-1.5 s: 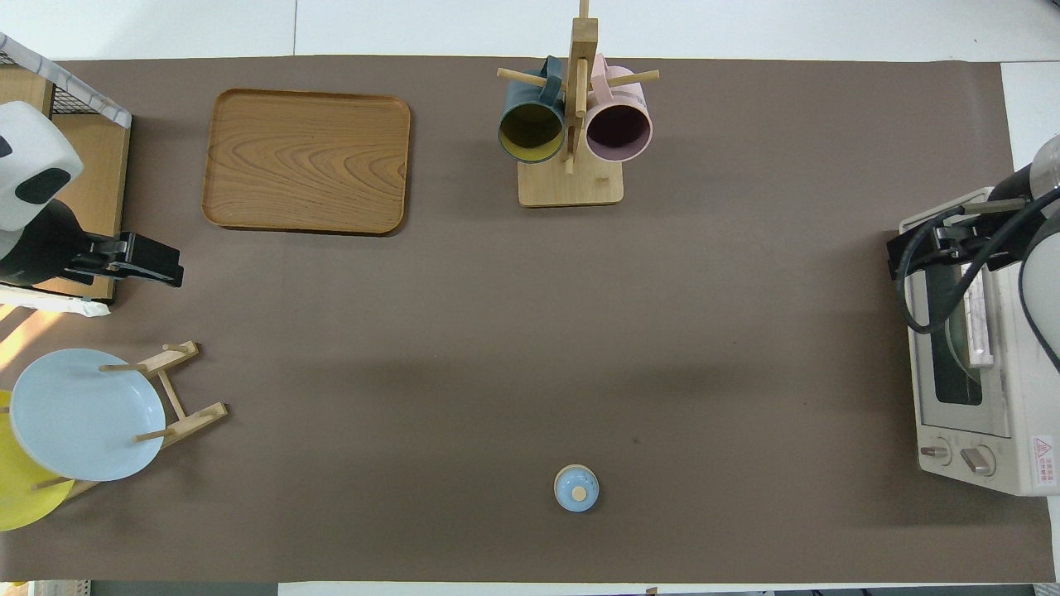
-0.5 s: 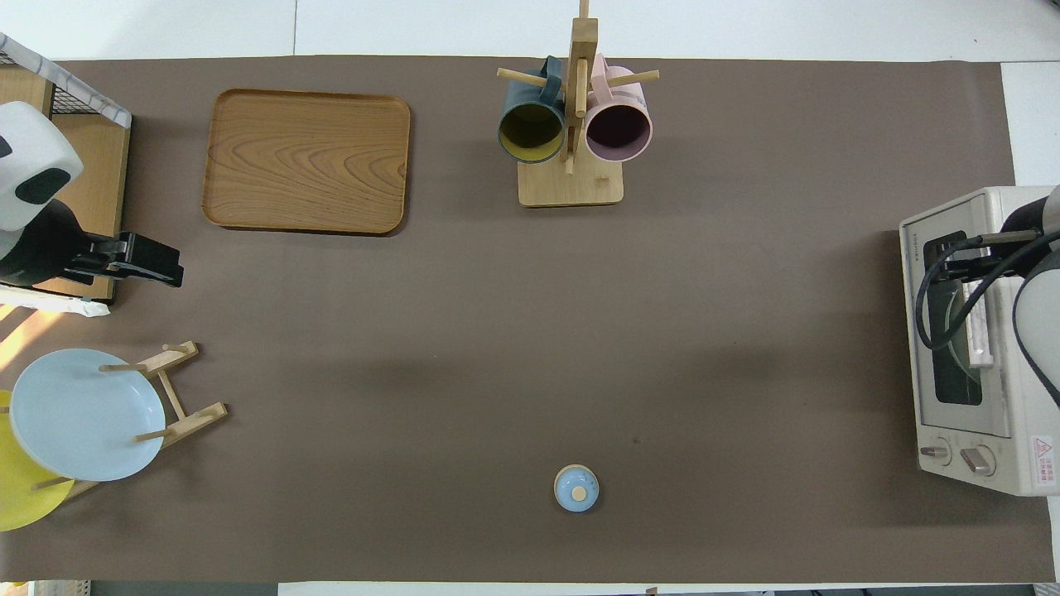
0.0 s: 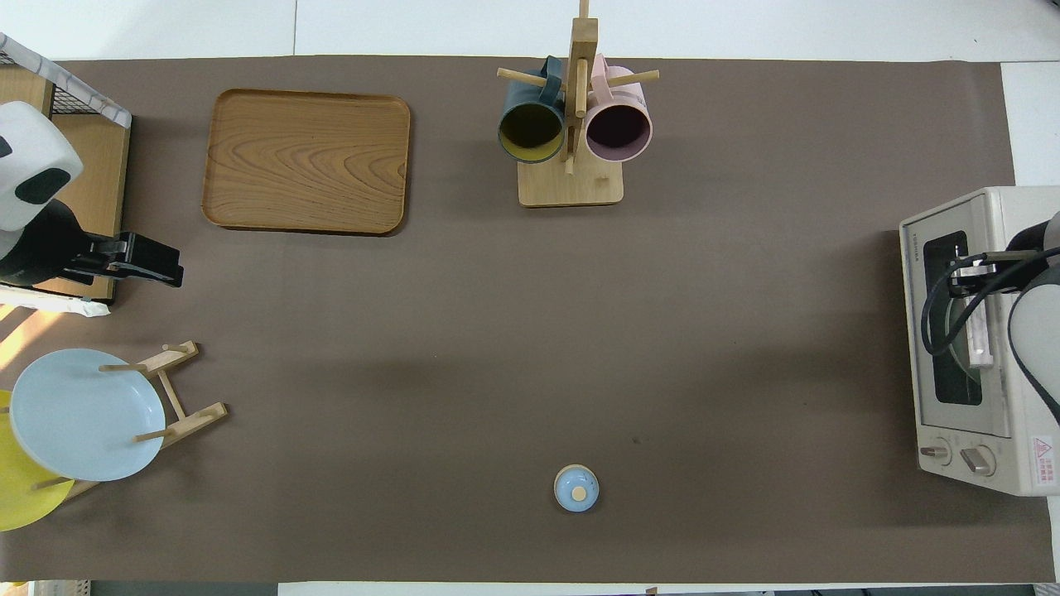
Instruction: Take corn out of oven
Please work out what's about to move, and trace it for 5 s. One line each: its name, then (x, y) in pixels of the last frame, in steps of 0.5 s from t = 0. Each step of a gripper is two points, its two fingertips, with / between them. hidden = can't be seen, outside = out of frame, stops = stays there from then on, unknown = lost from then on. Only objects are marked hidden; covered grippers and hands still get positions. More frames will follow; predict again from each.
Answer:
toaster oven door: (956, 315) (956, 315) (956, 315) (936, 316) (902, 319) (877, 322) (863, 324) stops
robot's right gripper: (960, 291)/(960, 291) (972, 298)/(971, 298) (975, 302)/(974, 302) (945, 303)/(944, 303) (859, 308)/(859, 308) (818, 310)/(817, 310) (800, 313)/(799, 313) (788, 315)/(788, 315) (753, 314)/(752, 314) (878, 325)/(840, 319) (904, 326)/(858, 324)

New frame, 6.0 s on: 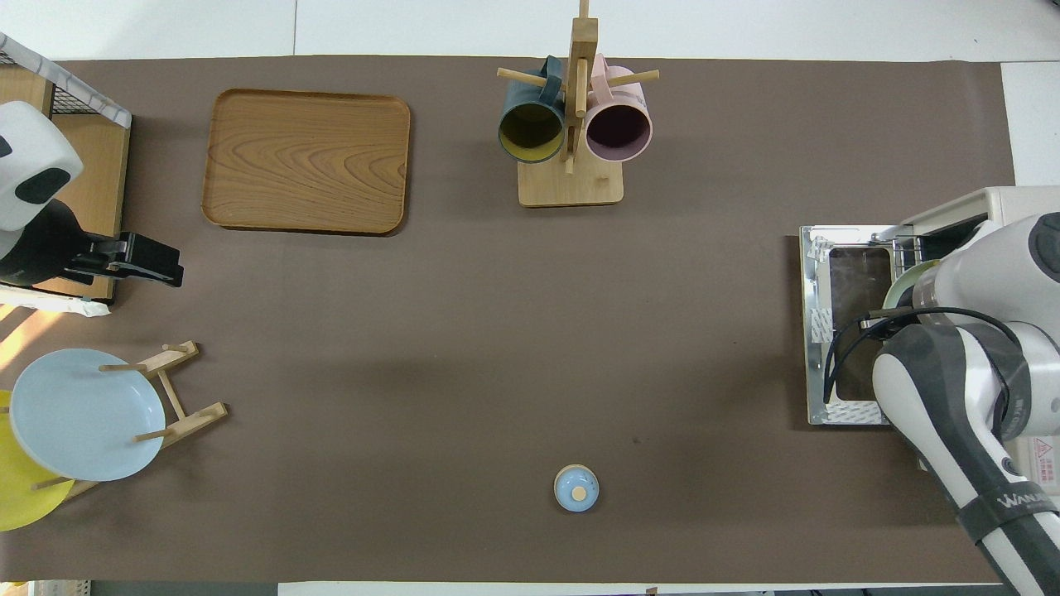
light green plate: (946, 321) (923, 316) (837, 308) (697, 313) (632, 323) (601, 326) stops
yellow corn cob: hidden hidden hidden (701, 310) (635, 320) (601, 323) hidden (605, 326) stops
robot's left gripper: (172, 274)/(88, 273) (172, 274)/(88, 273) (172, 274)/(88, 273) (172, 274)/(88, 273) (172, 274)/(88, 273) (172, 274)/(87, 273) (180, 266)/(96, 264) (308, 274)/(229, 262) (511, 292)/(441, 281) (599, 326)/(537, 311) (622, 334)/(563, 323)
robot's right gripper: (885, 332)/(883, 332) (845, 322)/(843, 322) (714, 323)/(712, 324) (551, 335)/(549, 335) (543, 327)/(542, 327) (544, 315)/(512, 313) (651, 292)/(618, 291) (751, 309)/(750, 309) (785, 318)/(785, 318) (796, 319)/(795, 319) (806, 317)/(805, 317)

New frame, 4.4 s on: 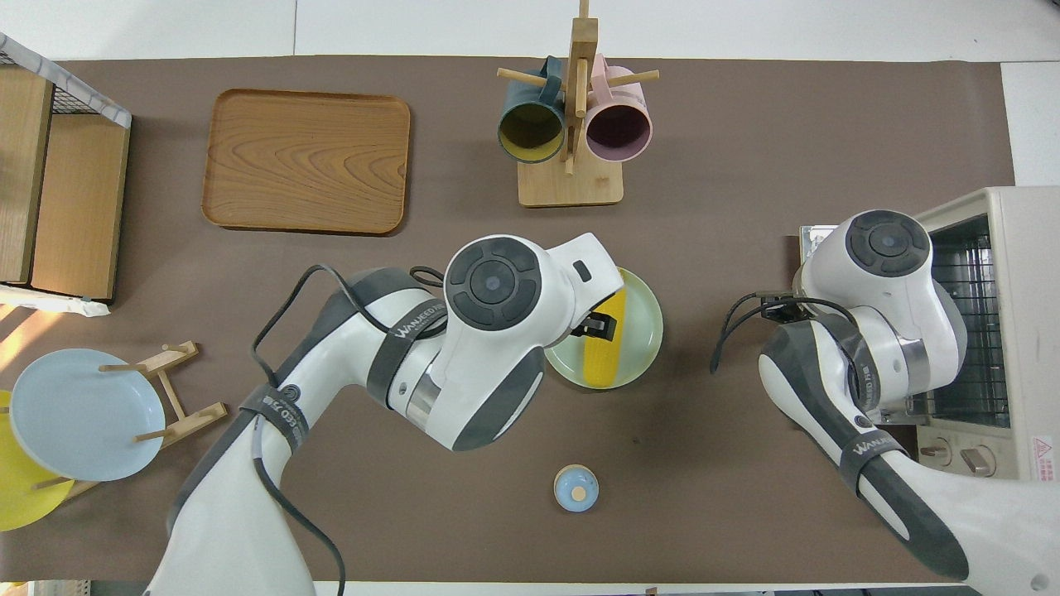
toaster oven door: (858, 324) (858, 324) hidden (930, 316) (949, 315) stops
yellow corn cob: (605, 326) (605, 326) (605, 326) (605, 326) (605, 326) (601, 323) (584, 302) (394, 219) (273, 177) (285, 151) (301, 138)
robot's left gripper: (588, 322)/(524, 307) (621, 334)/(561, 324) (626, 337)/(567, 327) (633, 343)/(574, 333) (638, 353)/(583, 343) (615, 344)/(577, 338) (600, 320)/(566, 317) (416, 234)/(379, 236) (280, 189)/(244, 192) (311, 150)/(280, 154) (319, 150)/(286, 154)
robot's right gripper: (796, 319)/(795, 319) (800, 318)/(799, 318) (873, 309)/(872, 309) (948, 306)/(948, 306) (976, 324)/(976, 324) (967, 316)/(940, 320) (963, 289)/(886, 306) (953, 274)/(869, 292) stops

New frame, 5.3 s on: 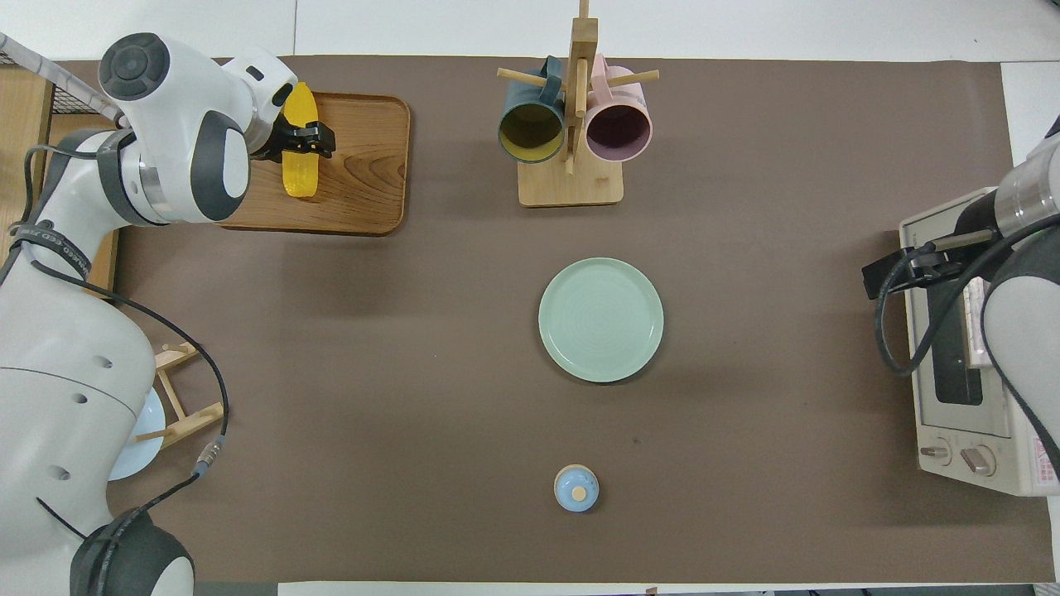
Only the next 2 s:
robot's left gripper: (327, 146)/(272, 152) (265, 137)/(201, 147) (163, 185)/(82, 198) (156, 276)/(75, 289) (166, 271)/(82, 280)

